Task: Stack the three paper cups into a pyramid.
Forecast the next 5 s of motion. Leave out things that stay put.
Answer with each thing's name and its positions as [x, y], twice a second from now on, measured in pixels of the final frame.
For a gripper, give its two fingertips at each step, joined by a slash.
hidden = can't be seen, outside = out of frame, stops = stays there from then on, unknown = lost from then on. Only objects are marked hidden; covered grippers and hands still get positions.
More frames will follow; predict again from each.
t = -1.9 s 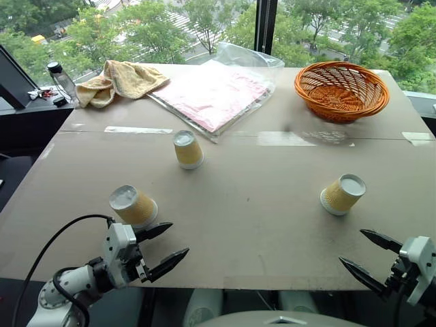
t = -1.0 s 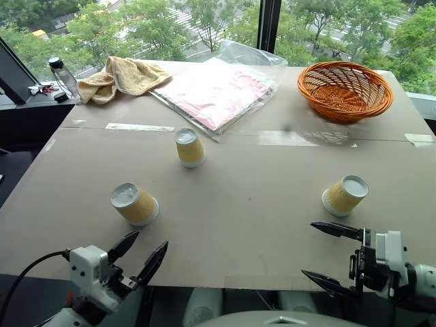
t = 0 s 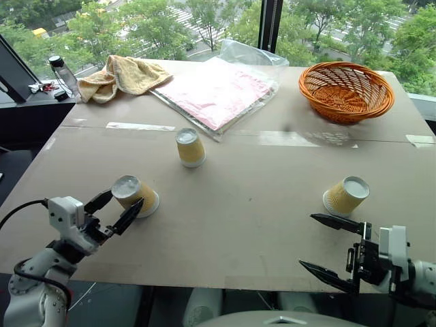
yellow paper cup: [136, 197] [167, 186] [198, 174] [225, 171] [237, 177] stops
yellow paper cup: [345, 196] [345, 196] [345, 196] [344, 196] [342, 195] [349, 193] [343, 186] [294, 185] [269, 185] [265, 184] [266, 184]
left gripper: [115, 189]/[144, 198] [152, 177]/[176, 187] [188, 166]/[208, 177] [219, 162]/[234, 176] [228, 165]/[242, 187] [216, 190]/[224, 218] [208, 193]/[218, 223] [188, 196]/[199, 224] [179, 198]/[192, 226] [179, 185]/[193, 209] [181, 162]/[197, 180]
right gripper: [310, 215]/[299, 261] [318, 214]/[303, 257] [326, 214]/[306, 252] [341, 210]/[316, 242] [363, 197]/[327, 219] [376, 183]/[341, 197] [361, 176]/[337, 185] [307, 173]/[289, 187] [281, 171]/[265, 188] [290, 170]/[276, 192] [313, 168]/[300, 201]

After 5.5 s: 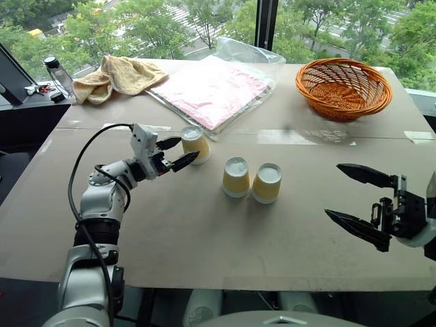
yellow paper cup: [196, 145] [213, 144] [216, 144] [217, 144] [223, 143] [242, 144] [252, 148] [255, 155] stops
left gripper: [183, 138]/[200, 151] [196, 140]/[200, 143] [199, 136]/[210, 147] [207, 133]/[223, 145] [218, 132]/[230, 139] [238, 130]/[249, 142] [248, 131]/[258, 148] [249, 135]/[258, 158] [226, 130]/[237, 150] [203, 125]/[217, 141] [181, 145]/[198, 158]
right gripper: [337, 166]/[324, 209] [346, 170]/[330, 212] [346, 168]/[328, 209] [349, 167]/[328, 206] [355, 172]/[334, 211] [360, 176]/[339, 215] [363, 180]/[342, 219] [362, 184]/[341, 222] [362, 185]/[342, 221] [363, 186]/[343, 219] [373, 202]/[353, 231]

